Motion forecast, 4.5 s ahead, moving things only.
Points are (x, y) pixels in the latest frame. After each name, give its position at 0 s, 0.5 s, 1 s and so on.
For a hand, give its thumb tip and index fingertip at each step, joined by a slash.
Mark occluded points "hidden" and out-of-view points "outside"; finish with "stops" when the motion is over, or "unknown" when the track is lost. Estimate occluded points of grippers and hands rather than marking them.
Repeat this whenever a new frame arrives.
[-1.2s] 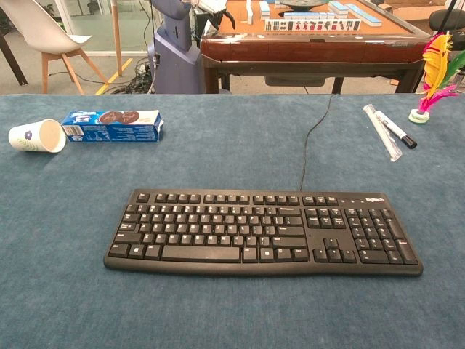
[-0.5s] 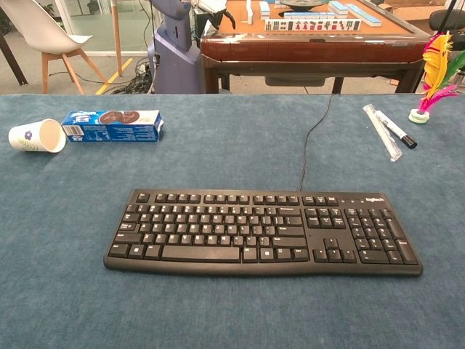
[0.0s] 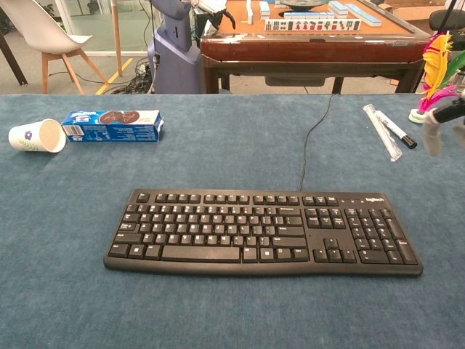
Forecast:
five-fingered robot hand: (456, 129)/(435, 153) (384, 152)/(367, 172) (357, 184)/(345, 202) (341, 196)/(333, 213) (335, 203)/(326, 220) (339, 190)/(328, 208) (385, 149)/(366, 168) (445, 118)/(419, 140) outside outside

